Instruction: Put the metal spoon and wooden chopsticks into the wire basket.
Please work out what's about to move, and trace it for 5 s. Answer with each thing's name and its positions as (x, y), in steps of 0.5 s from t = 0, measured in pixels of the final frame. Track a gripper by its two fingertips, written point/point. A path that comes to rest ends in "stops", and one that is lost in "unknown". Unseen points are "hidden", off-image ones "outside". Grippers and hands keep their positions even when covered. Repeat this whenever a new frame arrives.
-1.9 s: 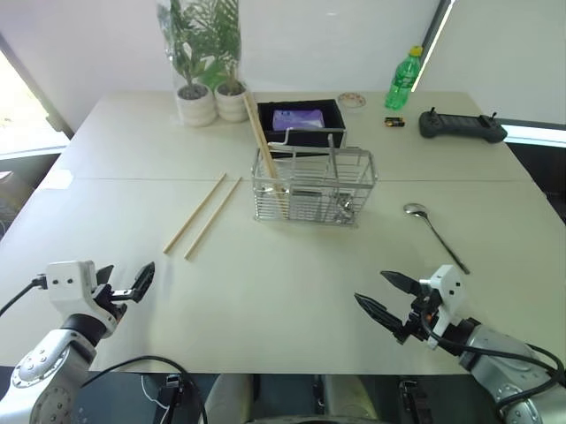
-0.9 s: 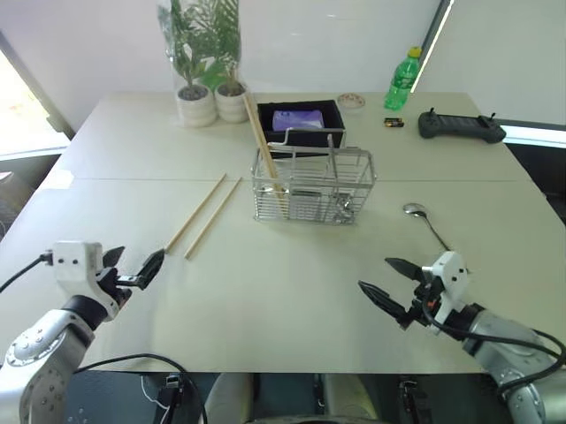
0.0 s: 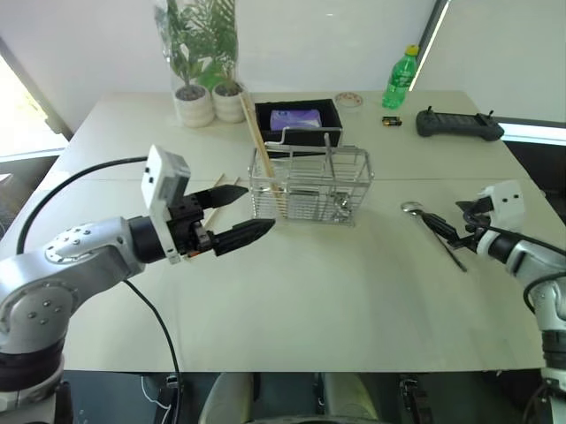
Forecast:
metal spoon: (435, 233) (435, 233) (435, 233) (434, 230) (423, 131) (391, 67) (342, 87) (336, 104) (335, 145) (337, 168) (337, 169)
left gripper: (249, 190)/(275, 221) (251, 183)/(278, 214) (250, 177)/(278, 207) (250, 174)/(278, 204) (249, 173)/(276, 202) (246, 172)/(274, 200) (244, 170)/(273, 197) (243, 166)/(272, 195) (243, 164)/(272, 192) (240, 162)/(269, 189) (223, 159)/(253, 183)
right gripper: (455, 203)/(421, 214) (440, 208)/(408, 218) (431, 213)/(409, 220) (425, 214)/(417, 217) (416, 120)/(410, 122) (386, 56)/(379, 58) (337, 74)/(330, 76) (331, 90)/(324, 92) (339, 93)/(315, 99) (354, 83)/(318, 93) (378, 59)/(342, 92)

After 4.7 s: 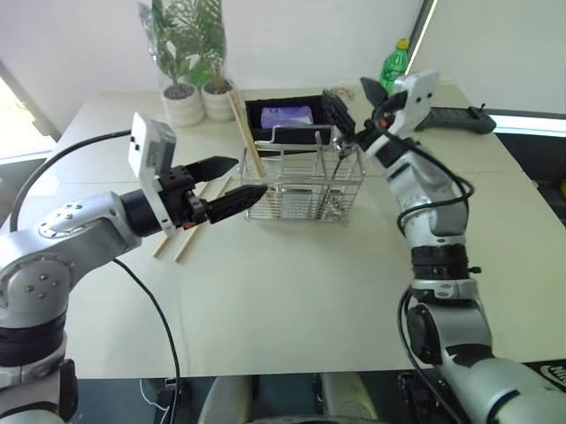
wooden chopstick: (189, 215) (189, 215) (189, 215) (189, 215) (189, 215) (188, 214) (187, 212) (187, 211) (166, 136) (210, 73) (264, 75)
left gripper: (239, 161)/(268, 186) (212, 157)/(243, 180) (168, 171)/(198, 187) (160, 178)/(188, 191) (180, 198)/(205, 213) (187, 197)/(204, 208) (192, 199)/(202, 205) (196, 201)/(201, 203) (166, 127)/(171, 128) (208, 43)/(213, 42) (265, 37)/(272, 37)
right gripper: (361, 78)/(324, 89) (389, 47)/(354, 94) (359, 173)/(345, 221) (359, 185)/(340, 226) (362, 196)/(342, 238) (365, 193)/(344, 234) (367, 189)/(345, 230) (368, 185)/(345, 226) (367, 185)/(345, 225) (366, 185)/(343, 223) (372, 185)/(348, 220)

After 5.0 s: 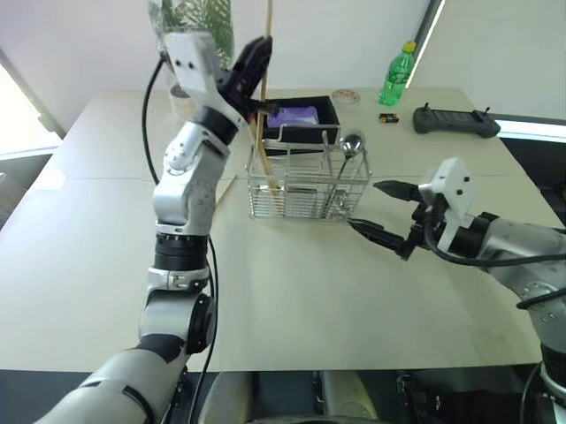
wooden chopstick: (264, 75) (278, 87) (284, 131) stops
wooden chopstick: (208, 217) hidden hidden (208, 217) (208, 217) (208, 217) (208, 217) (208, 213) (209, 210) (206, 180) (200, 113)
left gripper: (265, 37)/(272, 37) (276, 77)/(282, 78) (265, 73)/(293, 77) (215, 31)/(246, 36) (176, 71)/(202, 79) (200, 133)/(215, 140) (218, 172)/(227, 180) (218, 181)/(225, 187) (218, 191)/(224, 194) (212, 165)/(218, 168) (200, 94)/(205, 96)
right gripper: (372, 185)/(348, 220) (379, 181)/(351, 214) (383, 178)/(354, 208) (380, 178)/(351, 208) (371, 188)/(345, 223) (368, 194)/(342, 230) (368, 196)/(339, 231) (371, 193)/(341, 226) (374, 189)/(342, 221) (376, 188)/(344, 222) (377, 192)/(348, 227)

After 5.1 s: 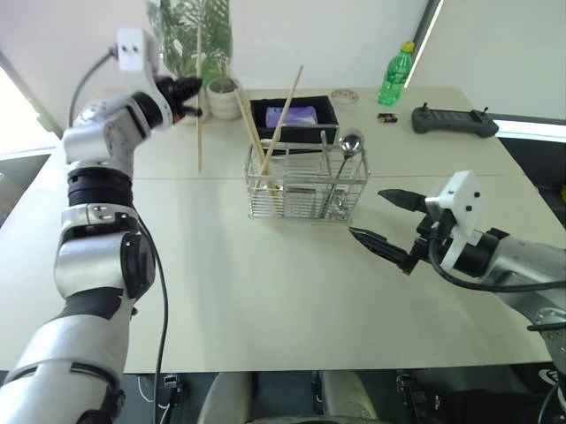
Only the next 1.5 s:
wooden chopstick: (199, 99) (239, 52) (274, 59) (284, 80)
left gripper: (197, 79)/(203, 82) (235, 10)/(240, 11) (270, 13)/(279, 14) (282, 34)/(296, 37)

